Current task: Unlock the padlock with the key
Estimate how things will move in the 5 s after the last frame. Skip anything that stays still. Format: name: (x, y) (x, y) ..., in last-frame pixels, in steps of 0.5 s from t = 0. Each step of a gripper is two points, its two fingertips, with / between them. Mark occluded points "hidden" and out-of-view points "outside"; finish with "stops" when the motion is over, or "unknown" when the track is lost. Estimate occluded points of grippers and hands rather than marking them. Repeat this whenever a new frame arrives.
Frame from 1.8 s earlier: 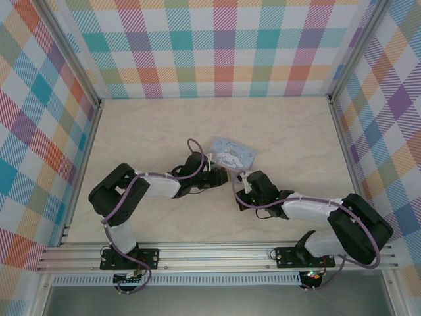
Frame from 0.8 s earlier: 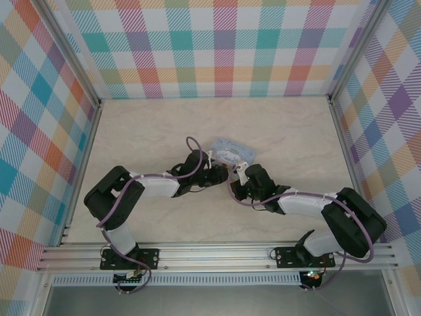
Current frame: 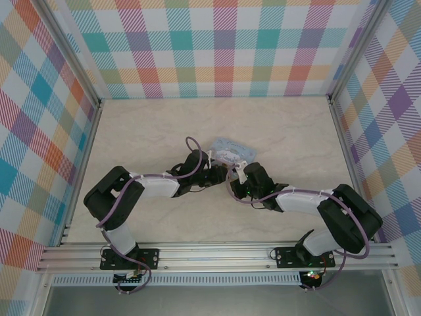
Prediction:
robot's right gripper: (232, 182)/(232, 182) (232, 181)/(232, 181) (233, 184)/(233, 184) (232, 184)/(232, 184) (231, 183)/(232, 183) (232, 181)/(232, 181) (232, 179)/(232, 179) (233, 177)/(233, 177) (234, 176)/(234, 175) stops

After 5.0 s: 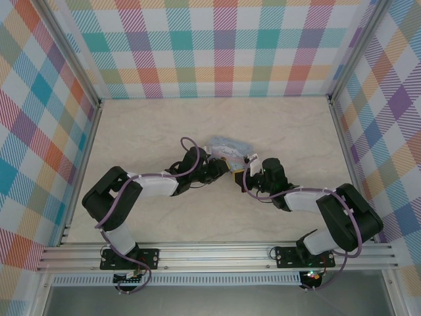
small silver key: (232, 173) (231, 173) (230, 172) (228, 172) (228, 172) (227, 170) (226, 169) (226, 168) hidden (222, 179) (221, 179)
robot's left gripper: (226, 170)/(229, 168) (226, 170)/(229, 168) (225, 170)/(228, 168) (223, 170)/(226, 168) (223, 170)/(226, 168) (222, 167)/(225, 165) (222, 167)/(225, 164) (222, 167)/(224, 164) (222, 175)/(228, 170) (207, 171)/(217, 162) (205, 183)/(211, 175)
robot's right gripper: (234, 173)/(234, 173) (232, 174)/(233, 173) (231, 173)/(231, 173) (229, 173)/(229, 173) (228, 172)/(229, 172) (227, 169)/(227, 169) (226, 167)/(226, 167) (225, 167)/(225, 167) (224, 175)/(224, 175) (222, 179)/(222, 179) (221, 179)/(221, 180)

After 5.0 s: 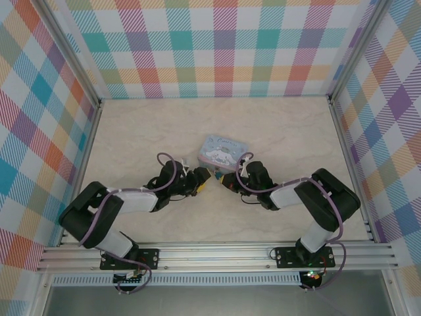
robot's left gripper: (205, 183)/(211, 175) (214, 181)/(216, 175) (218, 178)/(220, 174) (220, 175)/(220, 175) (220, 174)/(220, 174) stops
robot's right gripper: (221, 179)/(221, 180) (221, 180)/(221, 180) (221, 180)/(221, 180) (221, 178)/(224, 180) (230, 174)/(242, 173) (224, 190)/(232, 175) (228, 183)/(231, 173) (226, 180)/(229, 172) (225, 175)/(226, 174) (225, 174)/(225, 174) (224, 178)/(225, 178)

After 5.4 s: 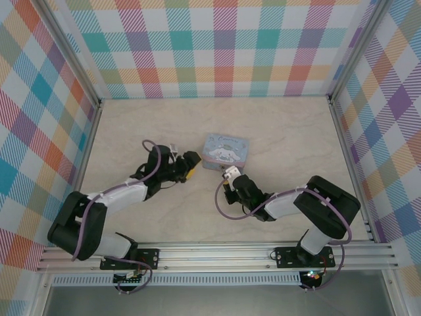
blue cartoon tin box: (225, 153) (225, 153) (225, 153) (221, 154) (217, 155) stops
small silver key: hidden hidden hidden (233, 178) (230, 180) (227, 181) (227, 181) (225, 181) (222, 181) stops
robot's left gripper: (194, 169)/(201, 159) (191, 152)/(204, 143) (198, 154)/(208, 149) (193, 162)/(203, 157) (192, 166)/(201, 161) stops
robot's right gripper: (226, 182)/(227, 182) (226, 182)/(227, 182) (227, 182)/(227, 182) (233, 180)/(233, 180) (232, 180)/(235, 180) (232, 178)/(240, 177) (223, 171)/(231, 171) (220, 169)/(226, 170) stops

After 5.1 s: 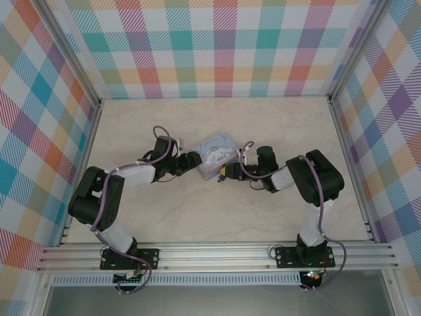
small blue padlock: (222, 176) (222, 176) (222, 175) (223, 175) (222, 175) (222, 175) (222, 175) (224, 176) (226, 172) (230, 166) (238, 177)
small silver key: (220, 181) (218, 180) (218, 181) (220, 182) (220, 182) (219, 182) (218, 181) (220, 182) (222, 179) (226, 172) (235, 184)
robot's right gripper: (221, 171)/(224, 171) (224, 174)/(225, 174) (226, 173)/(226, 173) (226, 170)/(228, 171) (224, 170)/(228, 170) (222, 168)/(225, 169) (224, 170)/(225, 170) (225, 170)/(225, 170) (229, 166)/(229, 166) (233, 160)/(234, 160) (245, 169)/(245, 169)

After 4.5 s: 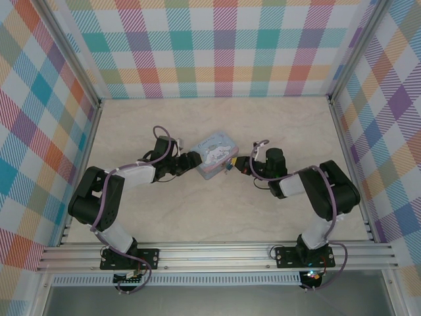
small blue padlock: (230, 166) (238, 177) (245, 188) (246, 196) (243, 197) stops
small silver key: (226, 172) (235, 184) (243, 196) (244, 204) stops
robot's left gripper: (191, 167)/(201, 162) (186, 166)/(198, 159) (172, 148)/(189, 142) (151, 152)/(172, 148) (143, 154)/(166, 150) (121, 155)/(147, 148) (114, 163)/(139, 156) (116, 165)/(140, 159) (120, 163)/(144, 159) (130, 160)/(154, 160) (134, 158)/(157, 158)
robot's right gripper: (233, 160)/(233, 160) (245, 169)/(245, 169) (250, 178)/(250, 178) (246, 194)/(247, 194) (242, 189)/(245, 189) (253, 161)/(265, 162) (274, 159)/(297, 161) (278, 162)/(301, 163) (275, 156)/(296, 155) (277, 151)/(298, 150) (277, 151)/(298, 150)

